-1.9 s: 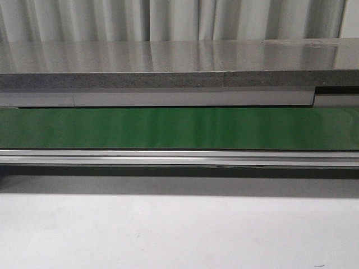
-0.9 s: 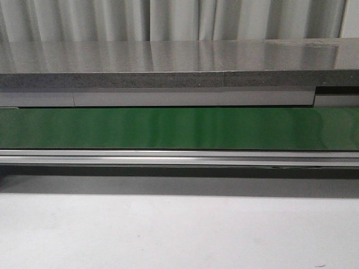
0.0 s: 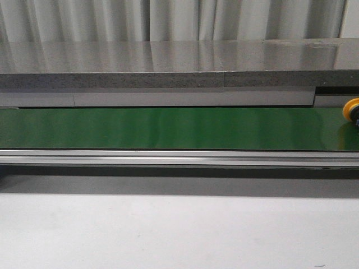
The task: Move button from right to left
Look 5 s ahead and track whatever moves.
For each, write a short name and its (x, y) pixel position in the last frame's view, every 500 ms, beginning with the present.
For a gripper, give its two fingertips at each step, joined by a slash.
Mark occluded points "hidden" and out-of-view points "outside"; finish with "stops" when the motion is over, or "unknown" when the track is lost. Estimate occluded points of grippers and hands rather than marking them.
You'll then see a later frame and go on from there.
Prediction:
black push button with yellow cap: (358, 118) (343, 120) (316, 120) (288, 120) (262, 120) (238, 120) (213, 120) (188, 120) (163, 120) (137, 120) (112, 120)
black robot gripper: outside outside outside outside outside outside outside outside outside (7, 33)/(42, 26) (36, 79)/(89, 76)

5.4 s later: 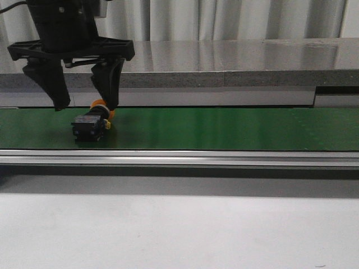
black push button with yellow cap: (93, 120) (68, 120) (45, 97) (11, 58) hidden hidden hidden hidden hidden hidden hidden
black robot gripper: (59, 110)/(112, 109) (44, 129)/(96, 129) (34, 104)/(70, 105) (3, 65)/(37, 65) outside outside outside outside outside (0, 11)/(2, 4) outside

